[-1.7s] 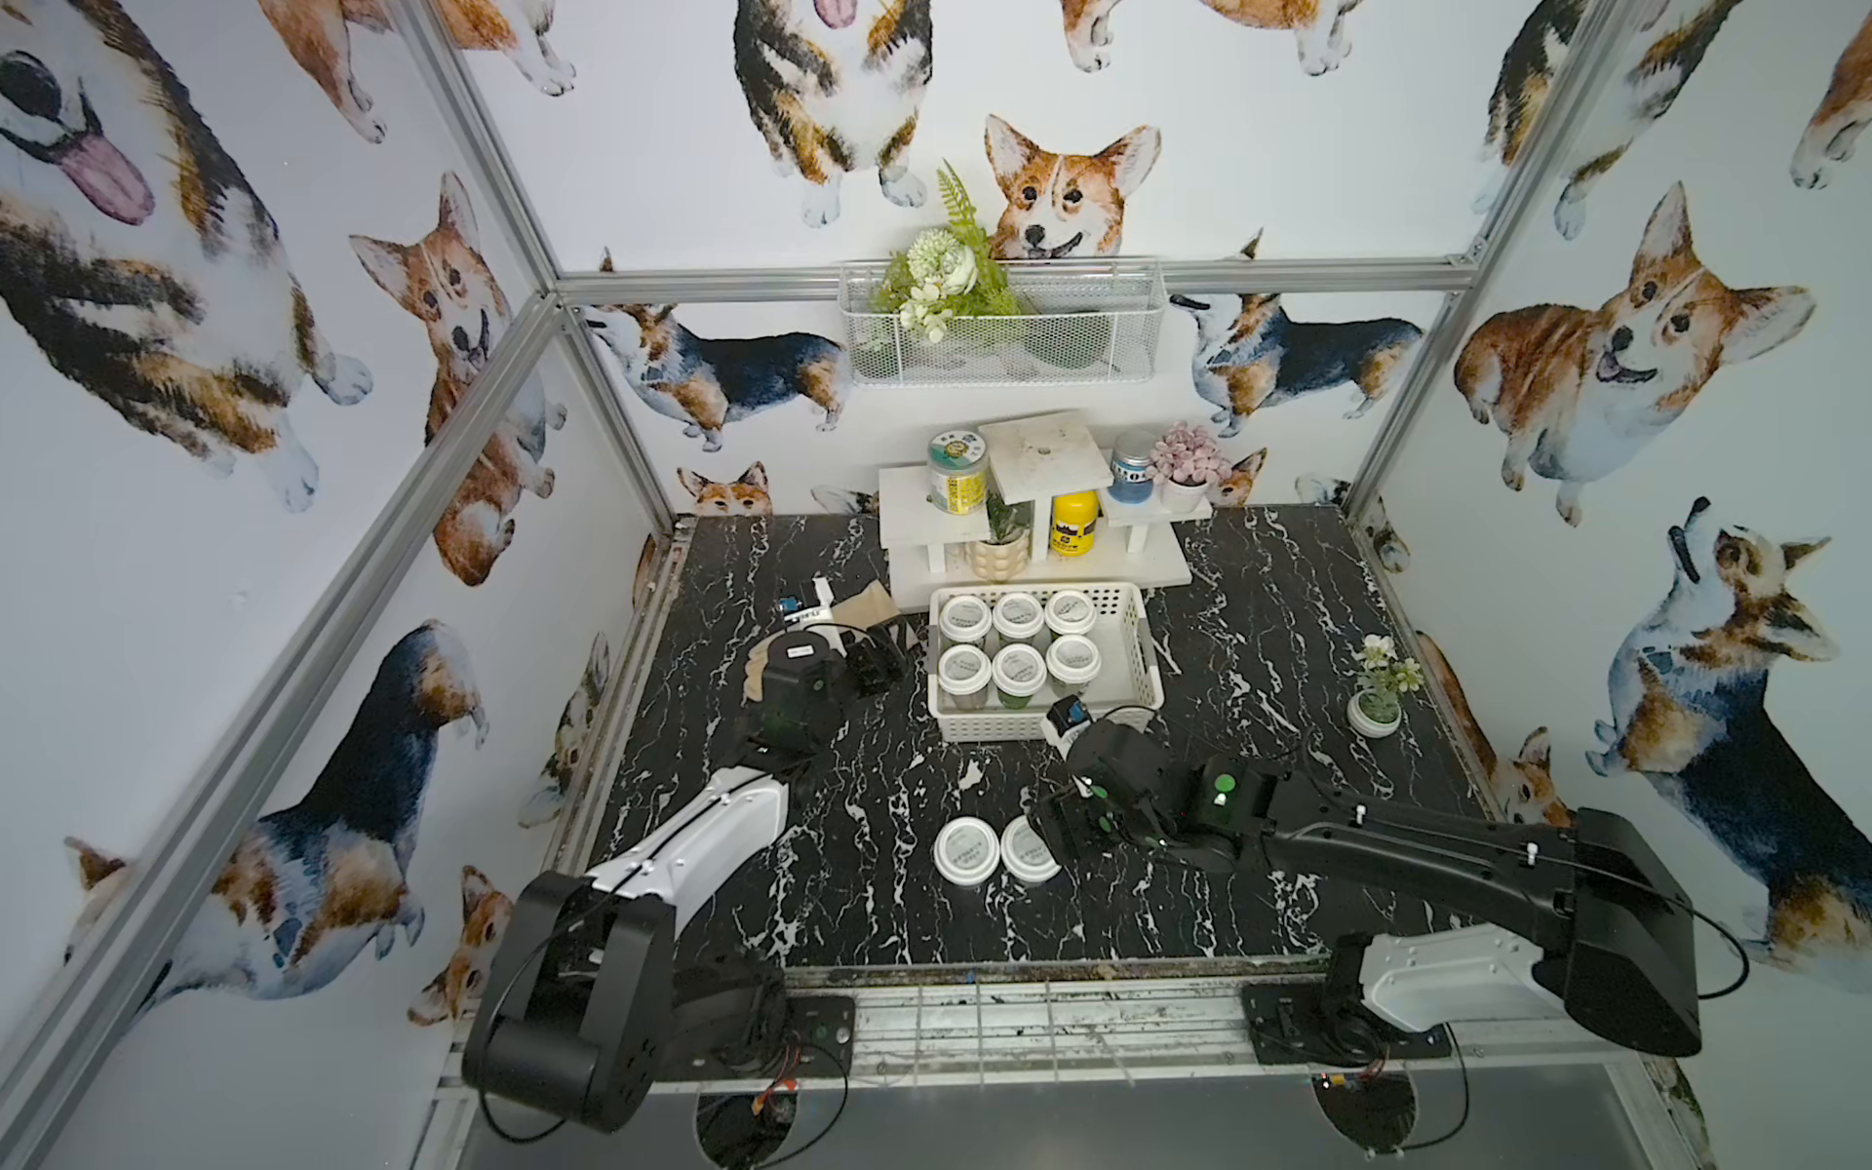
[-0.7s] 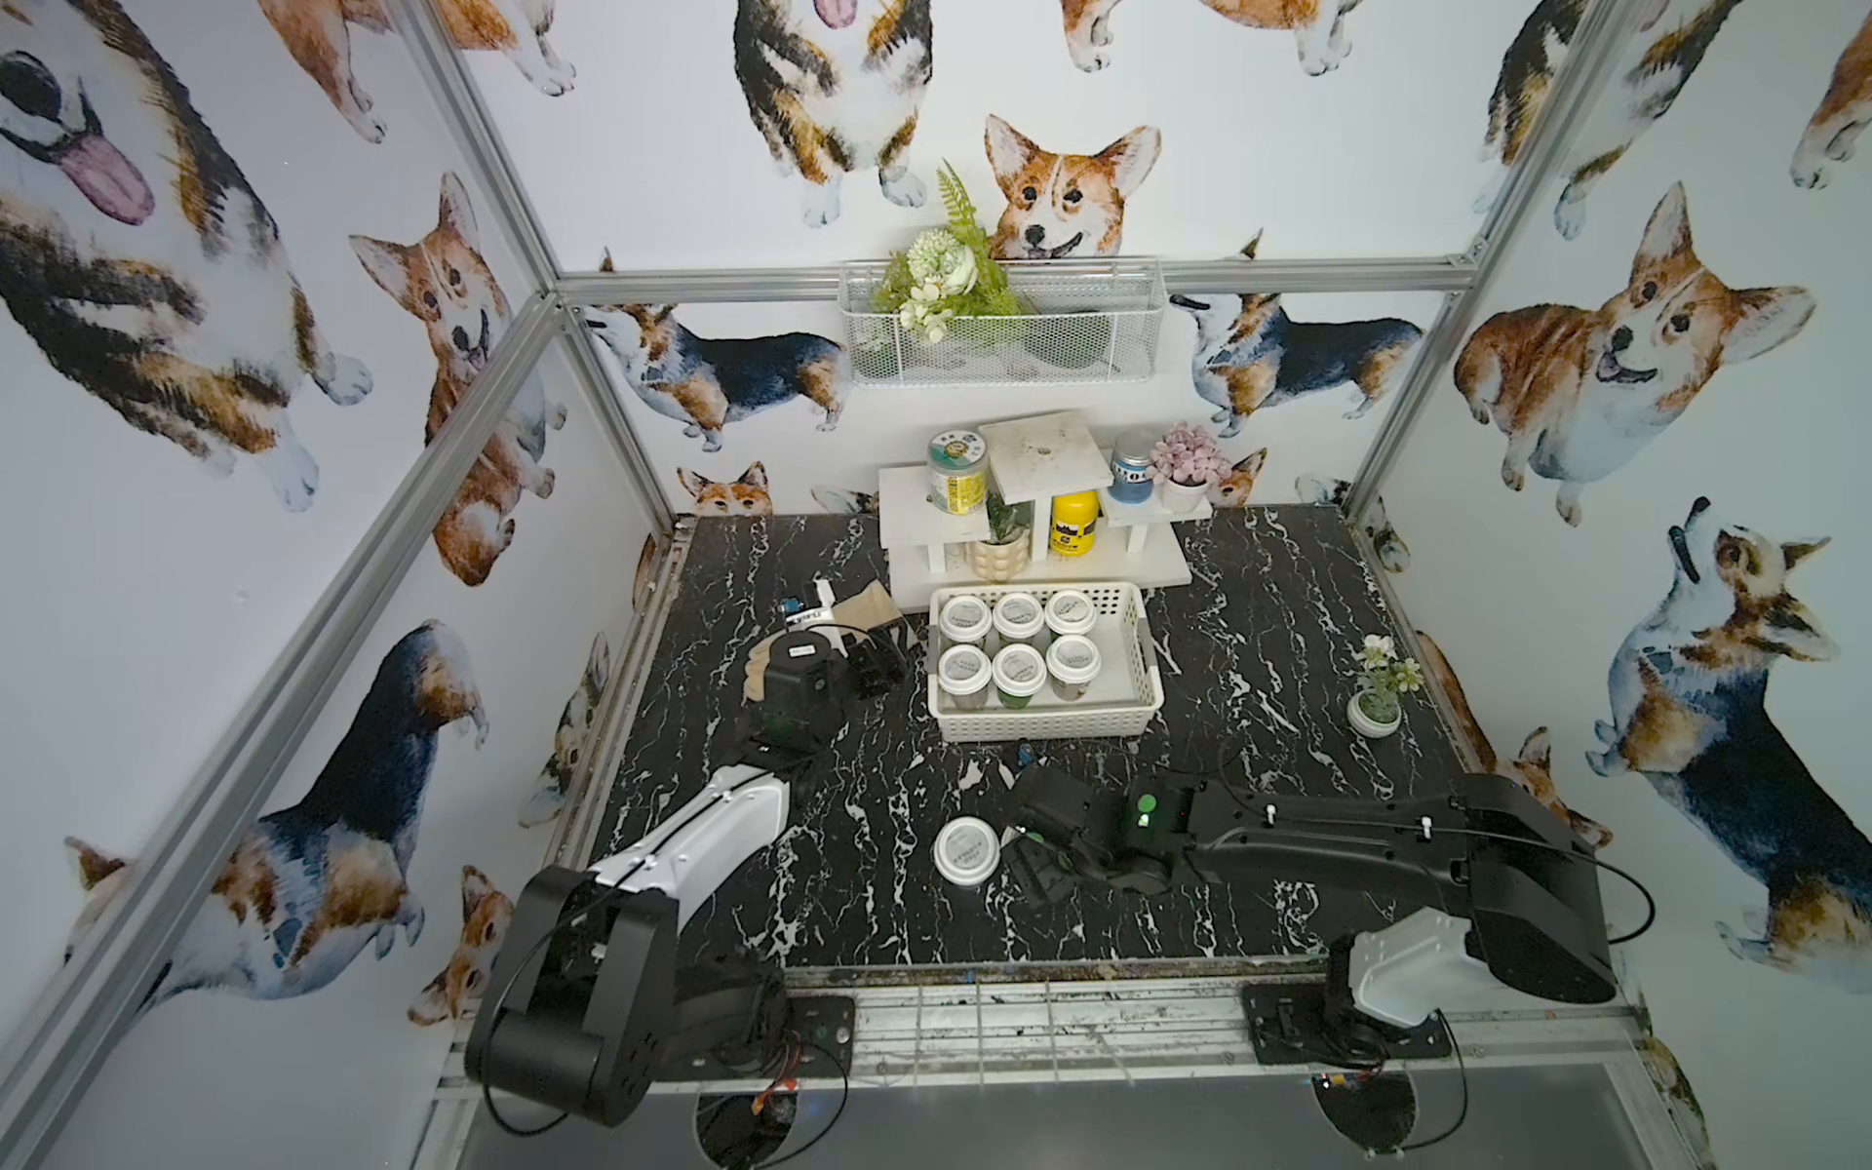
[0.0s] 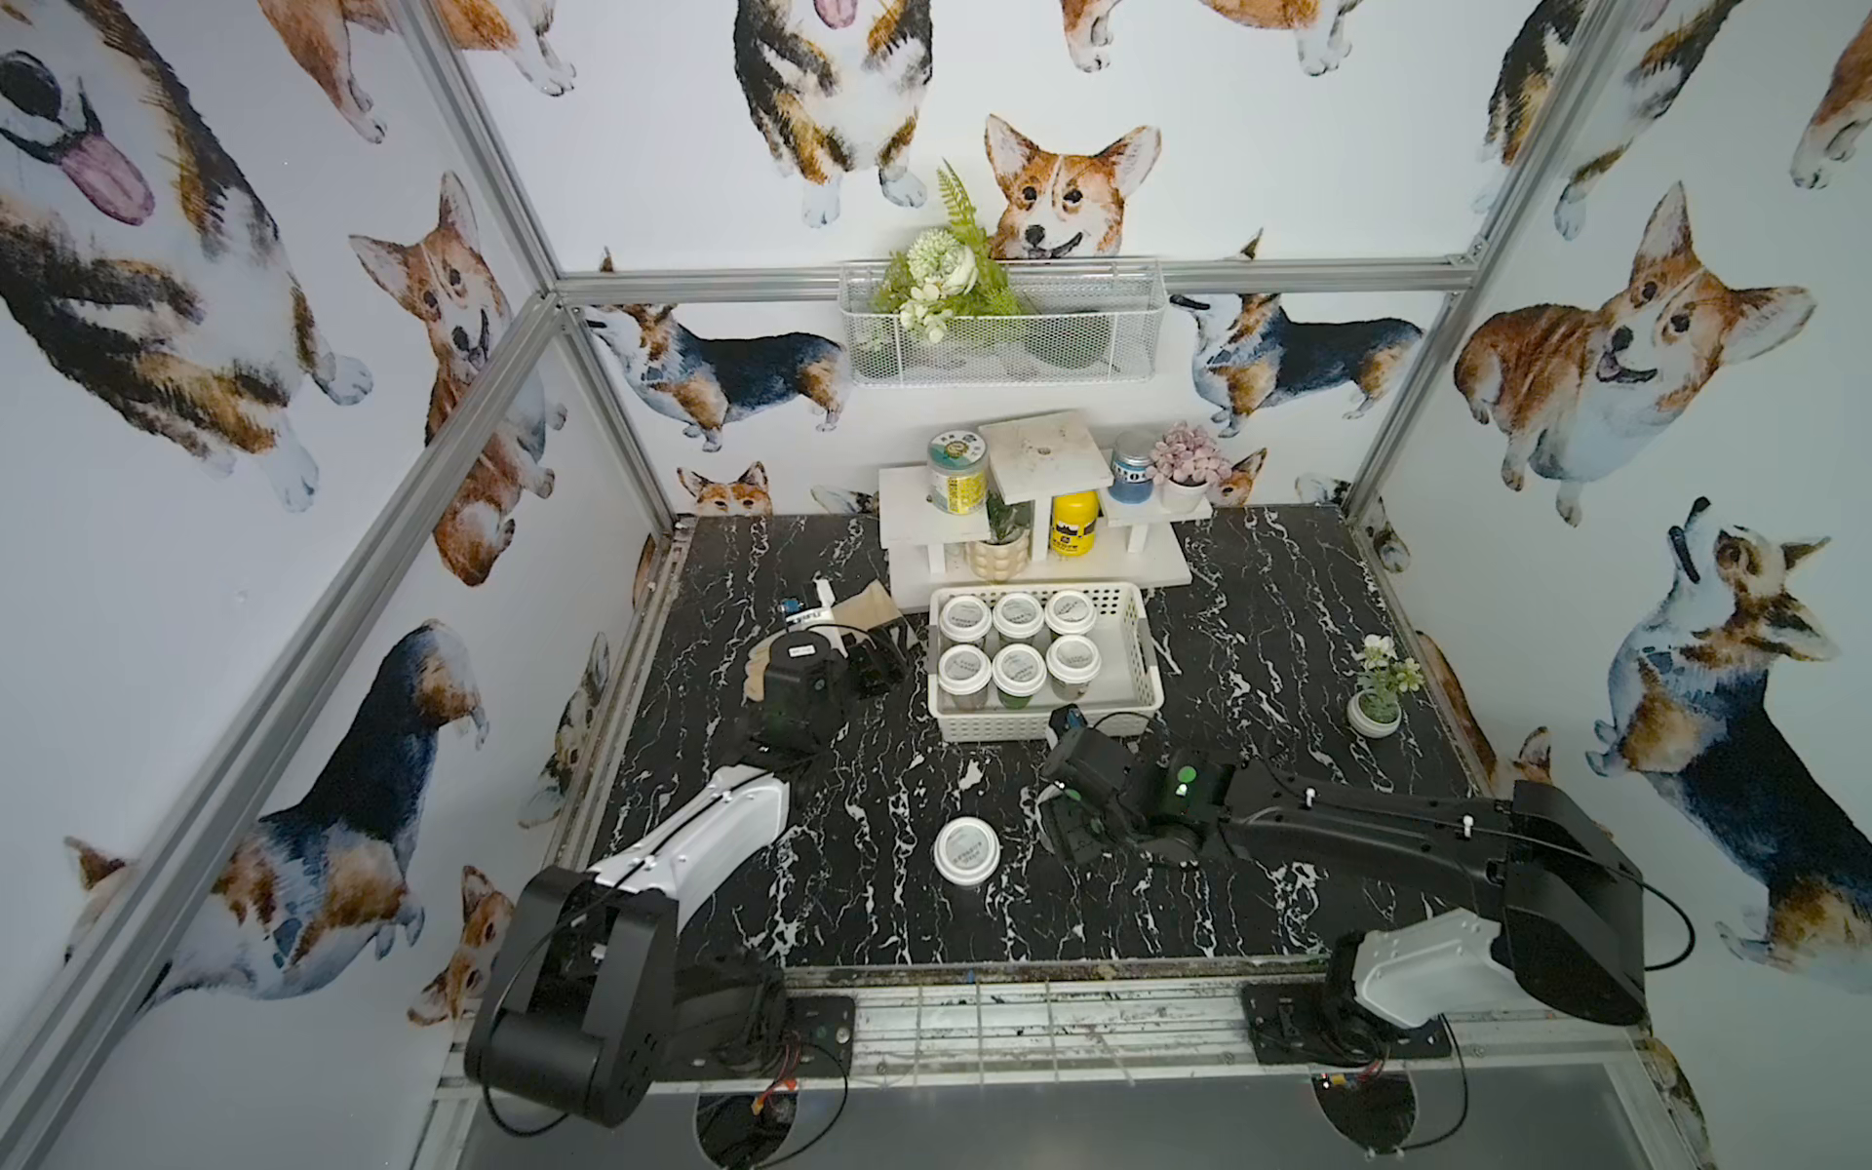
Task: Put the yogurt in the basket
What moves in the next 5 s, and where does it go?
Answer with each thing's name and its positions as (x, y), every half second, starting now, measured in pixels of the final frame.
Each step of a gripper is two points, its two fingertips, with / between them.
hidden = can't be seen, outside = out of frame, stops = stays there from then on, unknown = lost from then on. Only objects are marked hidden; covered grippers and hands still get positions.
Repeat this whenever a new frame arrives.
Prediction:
white yogurt cup: (1068, 822) (1090, 804) (1103, 793) (1103, 792) (1103, 790) (1101, 790) (1100, 781) (1100, 750) hidden hidden (1117, 617)
right gripper: (1053, 804)/(1076, 854) (1075, 784)/(1097, 836) (1088, 772)/(1109, 825) (1088, 771)/(1109, 824) (1088, 769)/(1109, 822) (1086, 769)/(1106, 822) (1085, 759)/(1106, 813) (1087, 724)/(1106, 778) (1110, 660)/(1123, 713) (1120, 604)/(1130, 654) (1109, 588)/(1118, 636)

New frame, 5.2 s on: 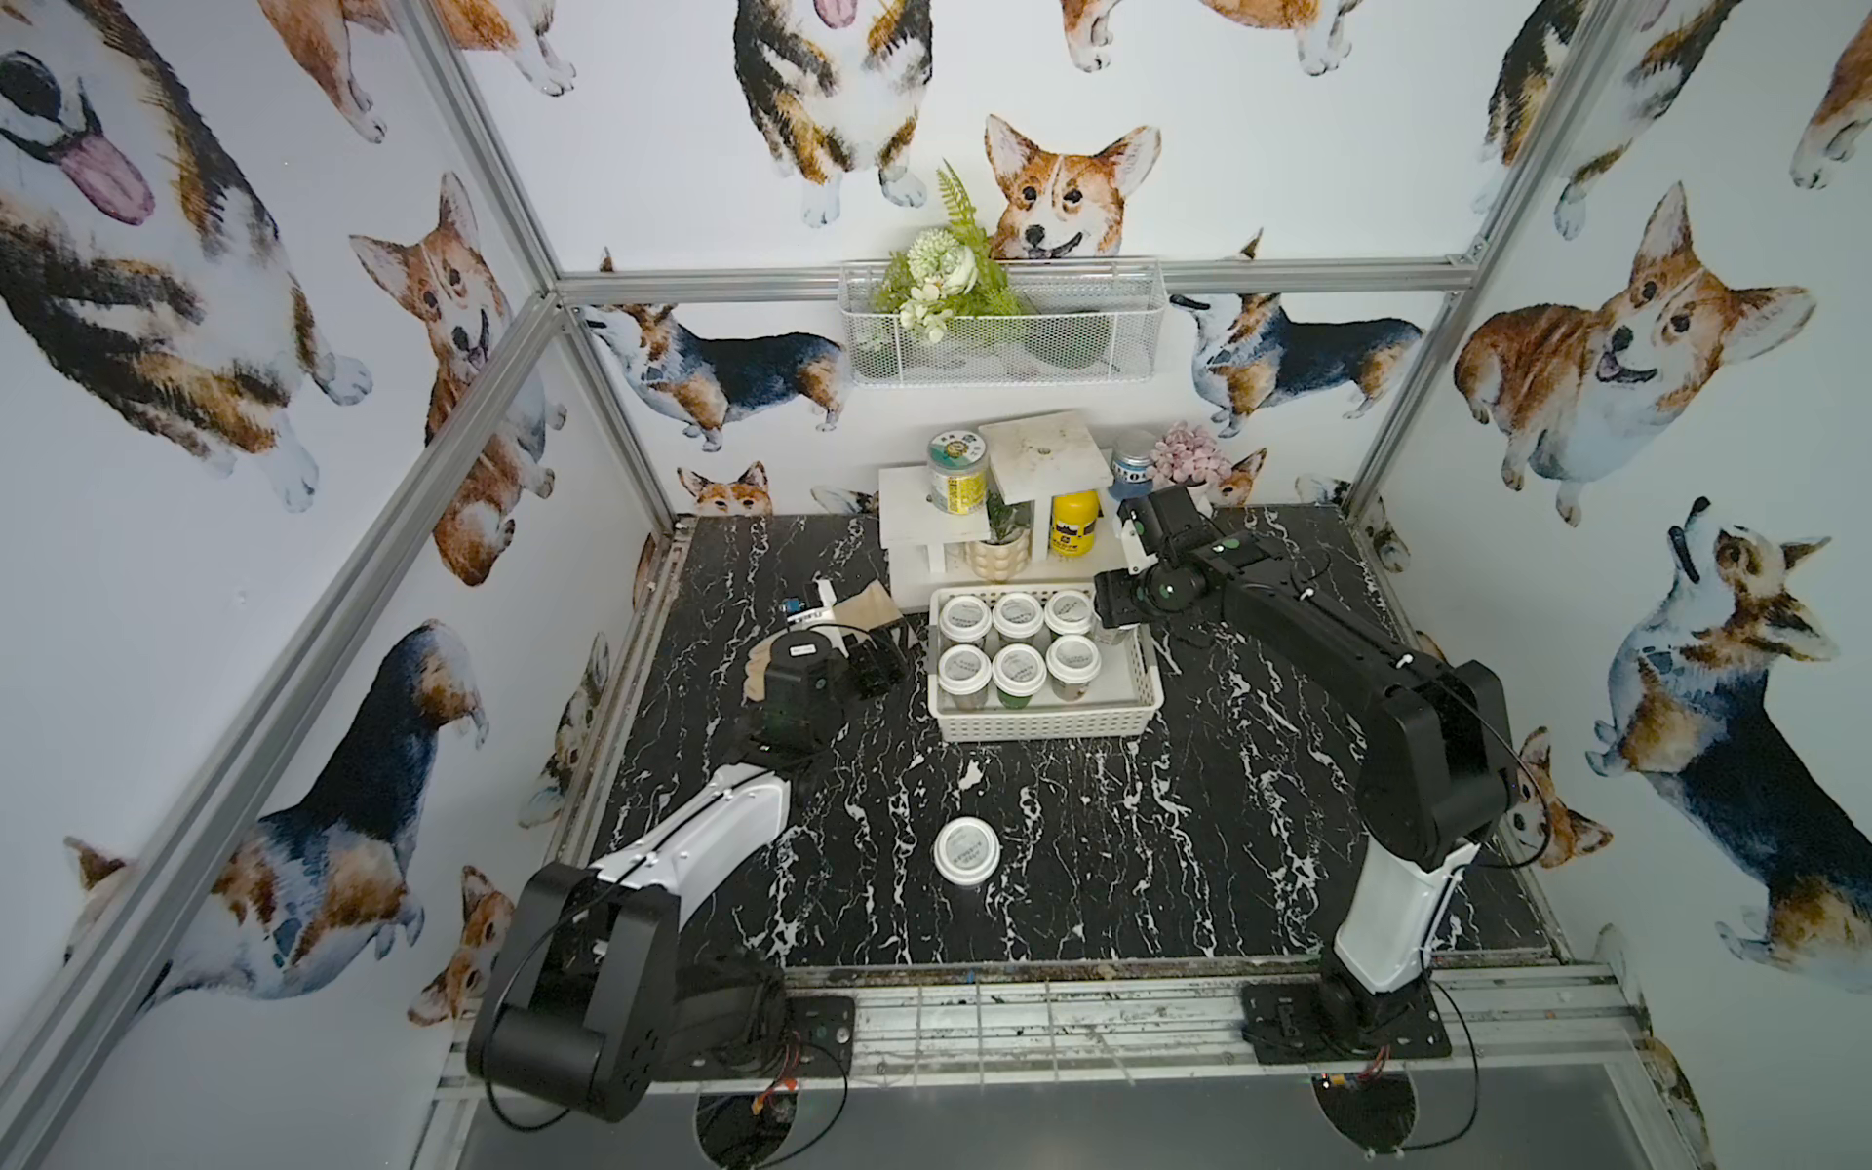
right gripper: (1103, 588)/(1112, 635) (1103, 596)/(1110, 643) (1102, 603)/(1108, 650) (1096, 605)/(1105, 652) (1089, 606)/(1097, 653) (1079, 610)/(1085, 657) (1061, 620)/(1070, 667) stops

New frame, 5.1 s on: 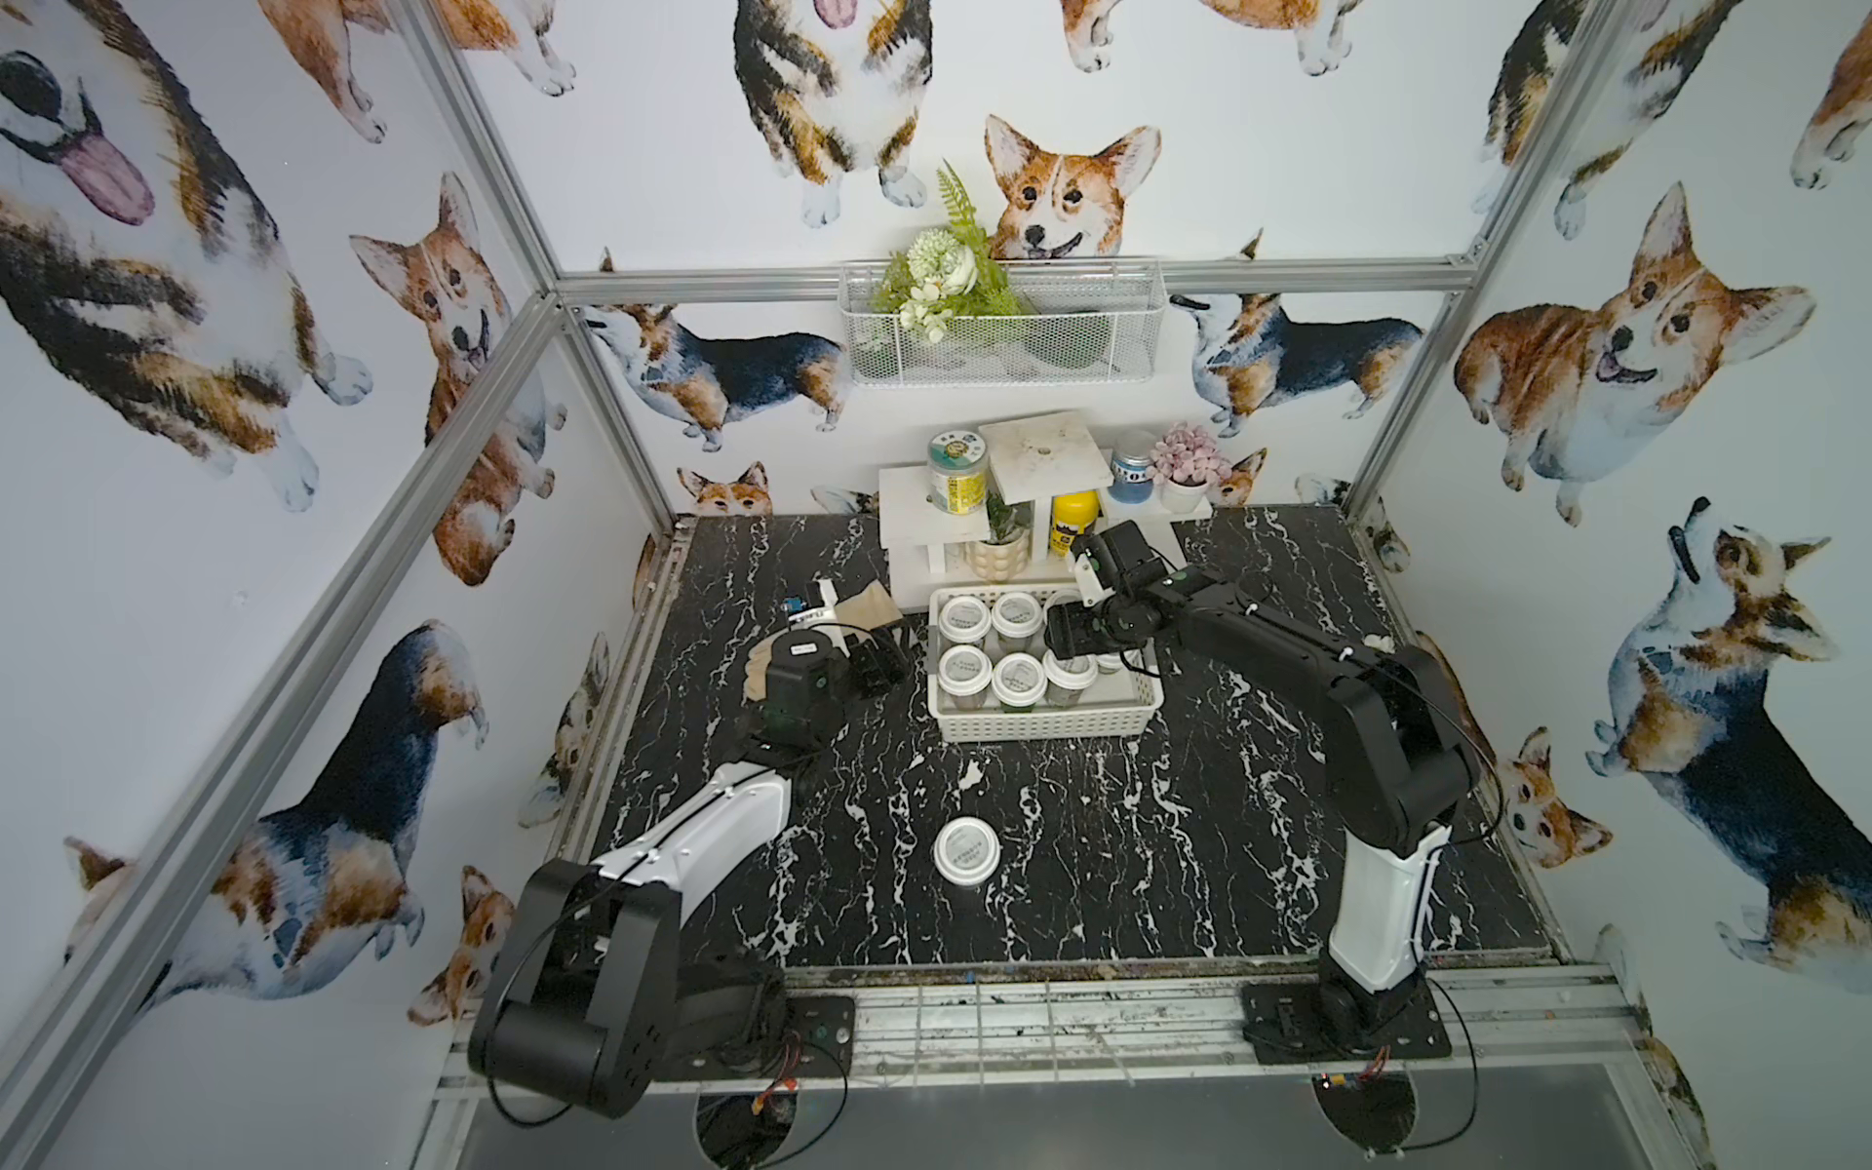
right gripper: (1053, 617)/(1059, 658) (1065, 608)/(1073, 652) (1079, 643)/(1088, 690) (1081, 636)/(1087, 679) (1078, 628)/(1084, 669) (1064, 627)/(1070, 670) (1025, 642)/(1031, 686) (1018, 649)/(1027, 693) (1011, 698)/(1027, 745) (1003, 755)/(1027, 804) (959, 809)/(985, 865)

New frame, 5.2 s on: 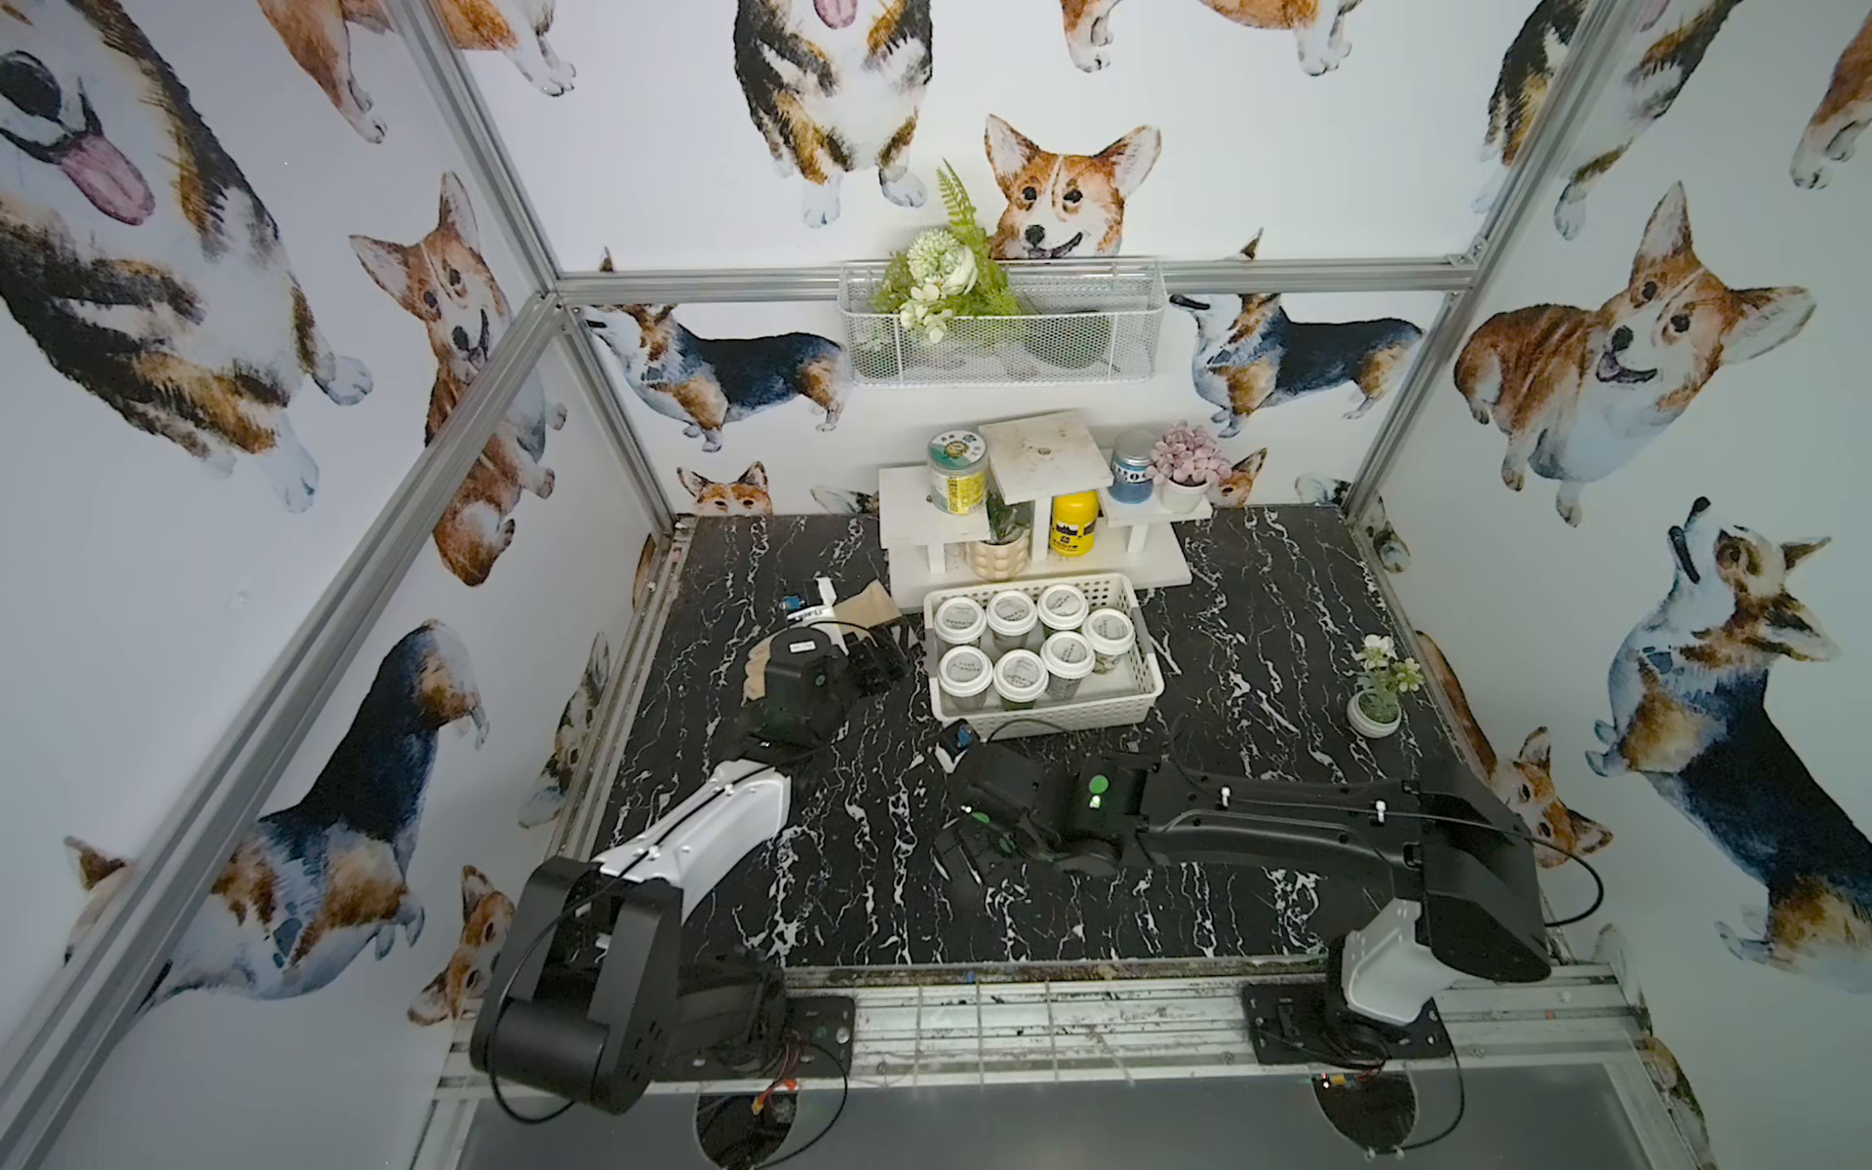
white yogurt cup: (965, 851) (965, 851) hidden hidden hidden hidden hidden hidden hidden hidden (1065, 740)
right gripper: (942, 831)/(968, 889) (944, 833)/(968, 889) (961, 820)/(985, 874) (982, 802)/(1005, 854) (1002, 784)/(1026, 835) (1029, 771)/(1051, 822) (1056, 759)/(1078, 812) (1065, 759)/(1088, 812) (1063, 757)/(1085, 810) (1059, 748)/(1080, 800) (1050, 720)/(1071, 772)

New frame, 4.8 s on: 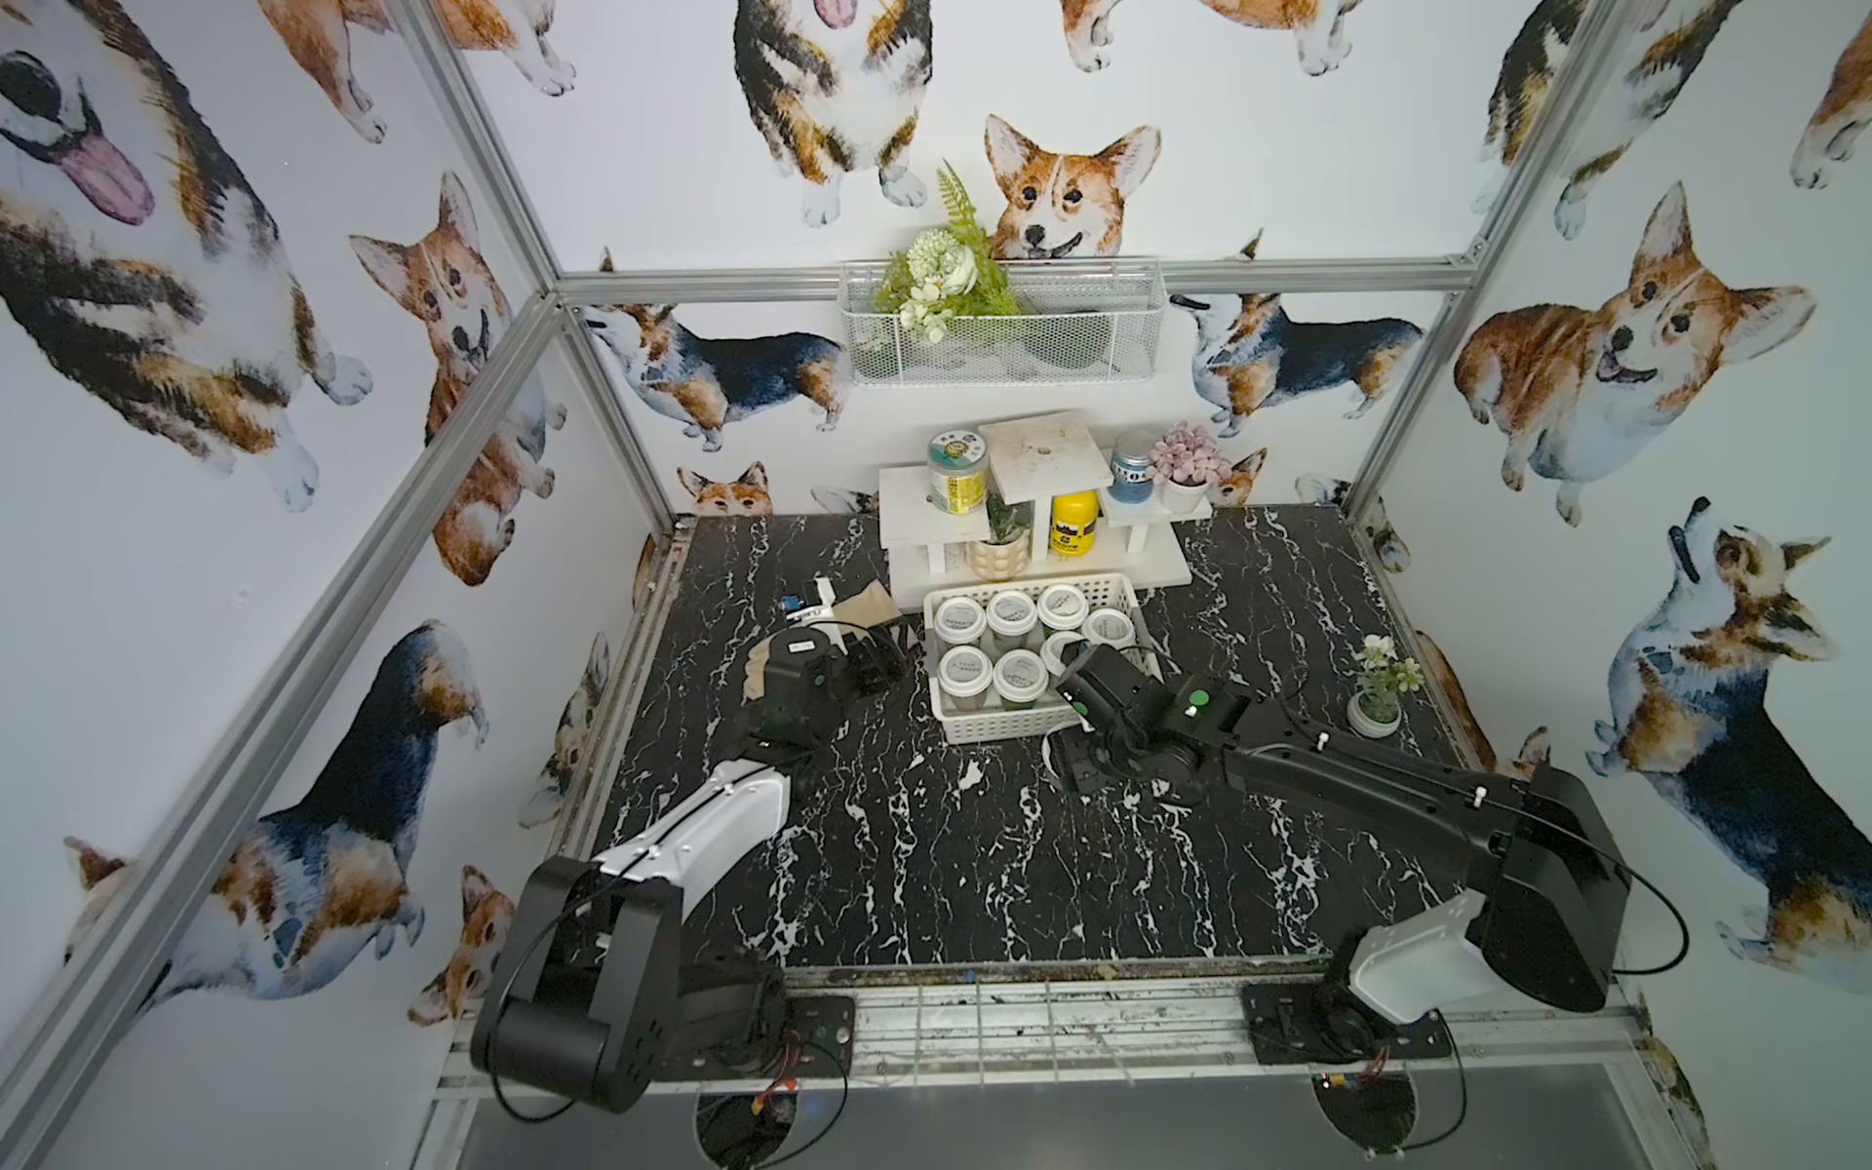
white yogurt cup: (1073, 760) (1077, 705) (1098, 677) (1119, 669) stops
right gripper: (1056, 737)/(1076, 790) (1059, 681)/(1076, 732) (1077, 650)/(1091, 699) (1099, 642)/(1111, 689) (1098, 648)/(1109, 695) (1095, 649)/(1109, 696) (1083, 637)/(1096, 683) (1054, 617)/(1062, 663) (1015, 643)/(1018, 687) stops

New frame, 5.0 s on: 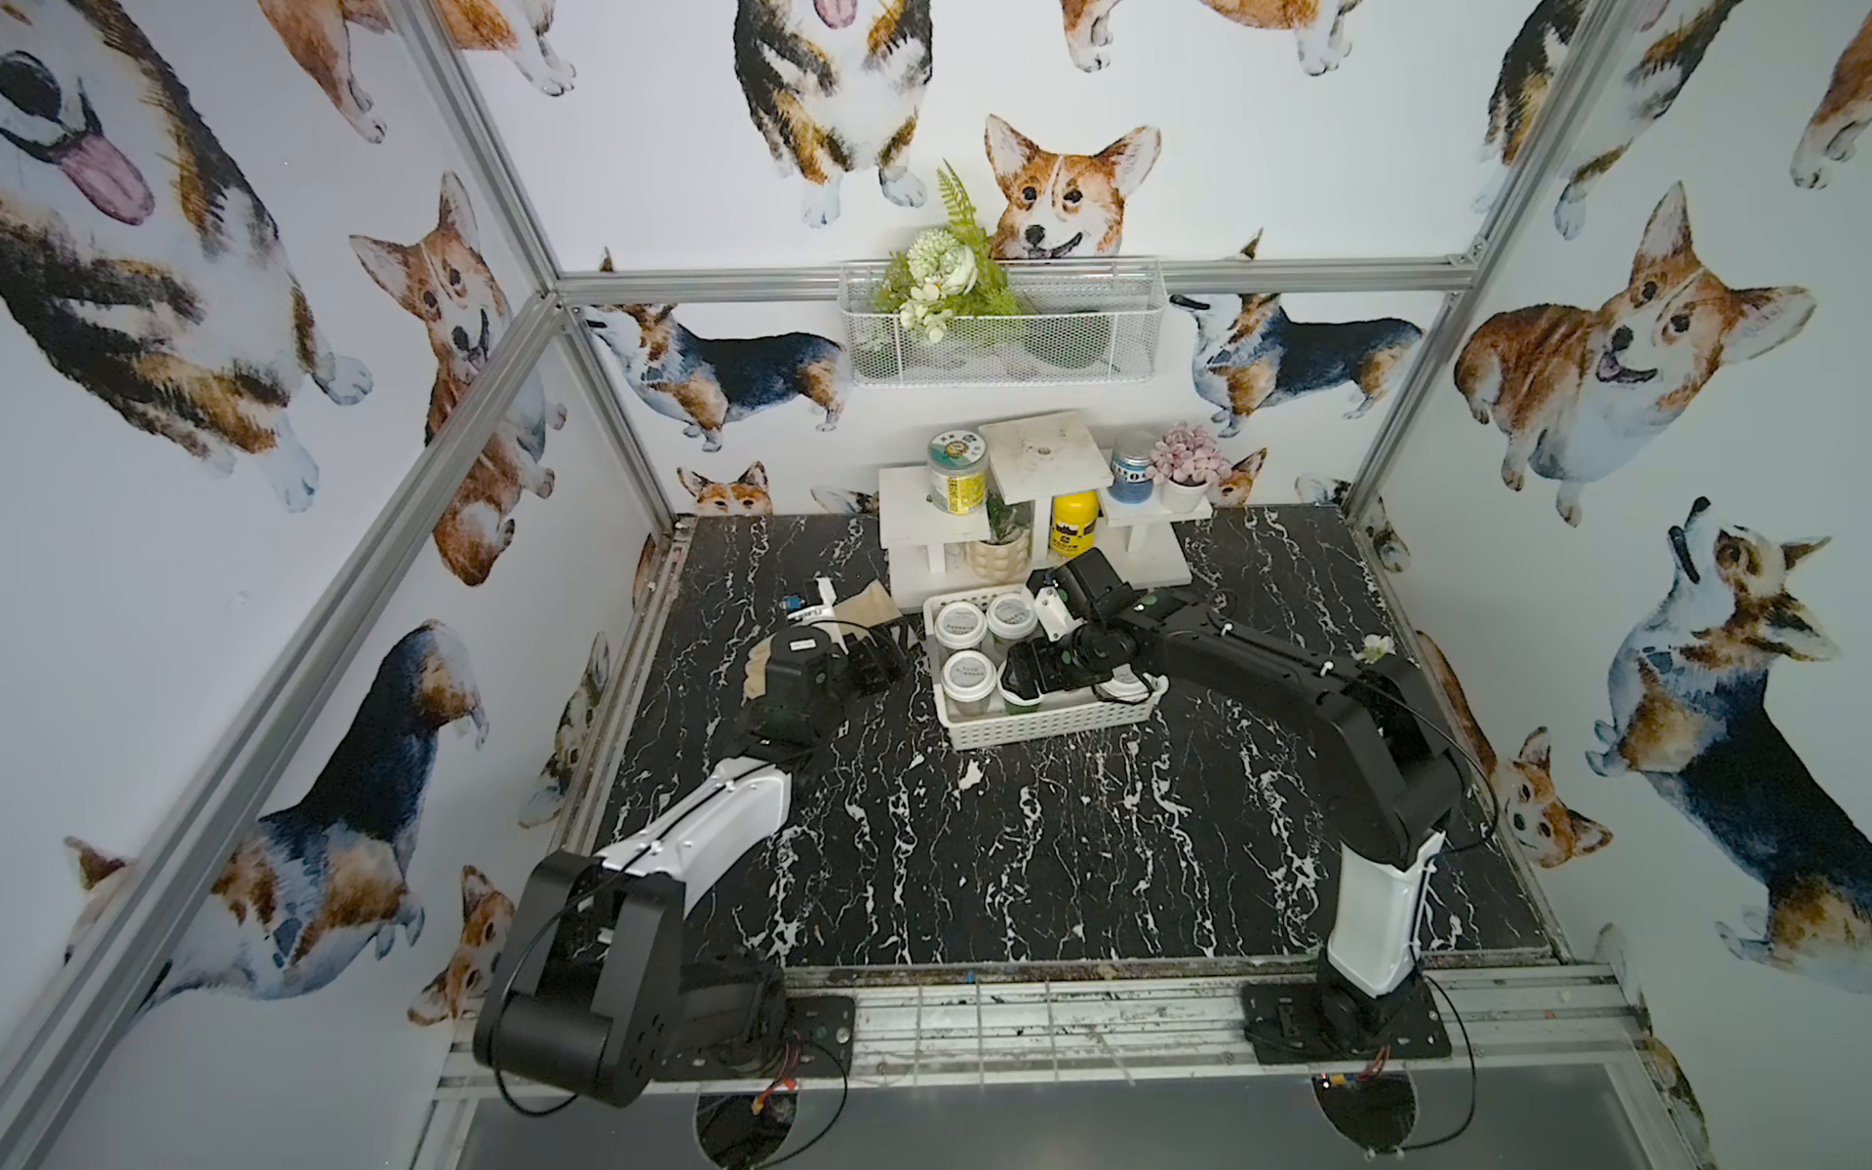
left gripper: (918, 632)/(907, 673) (918, 632)/(907, 673) (918, 632)/(907, 673) (918, 632)/(907, 673) (918, 632)/(907, 673) (918, 632)/(907, 673) (914, 631)/(903, 672) (903, 631)/(896, 670) (891, 639)/(889, 673) (866, 647)/(873, 682) (837, 652)/(851, 693)
right gripper: (1009, 655)/(1015, 699) (1024, 638)/(1030, 680) (1030, 636)/(1035, 677) (1045, 629)/(1054, 667) (1065, 616)/(1081, 649) (1066, 617)/(1083, 648) (1092, 620)/(1107, 652) (1119, 647)/(1135, 679) (1109, 668)/(1129, 701) (1139, 652)/(1156, 686) (1205, 611)/(1211, 649)

